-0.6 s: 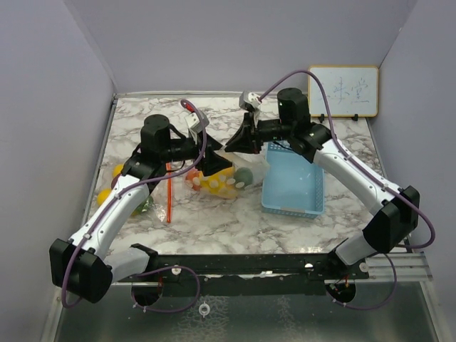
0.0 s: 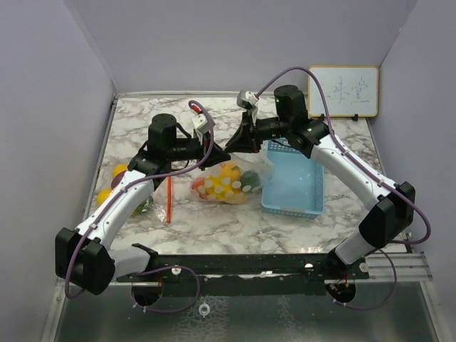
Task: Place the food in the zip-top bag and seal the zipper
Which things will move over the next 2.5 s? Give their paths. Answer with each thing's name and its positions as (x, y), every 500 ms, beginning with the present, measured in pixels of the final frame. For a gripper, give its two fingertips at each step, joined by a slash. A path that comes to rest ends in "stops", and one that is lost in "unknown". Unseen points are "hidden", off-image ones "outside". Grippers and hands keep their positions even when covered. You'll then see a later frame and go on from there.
polka-dot zip-top bag of food: (231, 180) (229, 179) (220, 174) (217, 172) (216, 167) (216, 157)
robot's left gripper: (231, 157)/(232, 157) (225, 153)/(225, 153) (211, 148)/(211, 149) (197, 145)/(198, 145) (185, 136)/(200, 140) (164, 131)/(189, 126)
robot's right gripper: (224, 149)/(225, 148) (226, 149)/(226, 147) (238, 157)/(238, 155) (257, 166)/(258, 164) (255, 166)/(270, 154) (250, 150)/(271, 138)

